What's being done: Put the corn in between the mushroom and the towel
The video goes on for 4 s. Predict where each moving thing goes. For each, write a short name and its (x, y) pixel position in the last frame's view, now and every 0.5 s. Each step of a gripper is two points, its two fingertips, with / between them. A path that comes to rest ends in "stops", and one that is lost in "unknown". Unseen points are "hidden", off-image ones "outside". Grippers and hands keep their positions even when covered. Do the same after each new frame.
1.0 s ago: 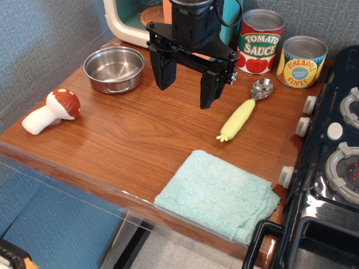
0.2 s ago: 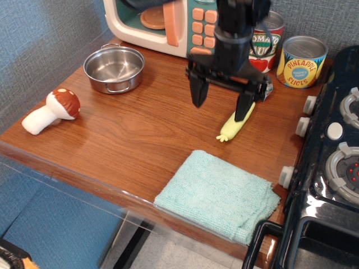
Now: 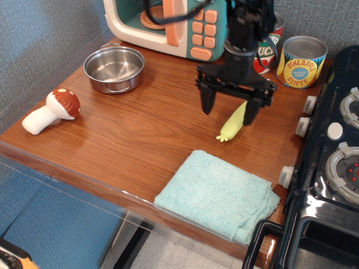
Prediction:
spoon with yellow-green handle: (245, 112) (245, 105) (245, 98) (199, 81) (135, 123) (135, 126) (136, 129) (137, 132) (137, 135)
black robot gripper: (207, 114)/(247, 125) (218, 112)/(249, 120) (230, 110)/(252, 114) (183, 87)/(202, 95) (117, 133)/(134, 143) (118, 136)/(135, 146) (119, 138)/(137, 149) (115, 124)/(142, 136) (111, 110)/(146, 124)

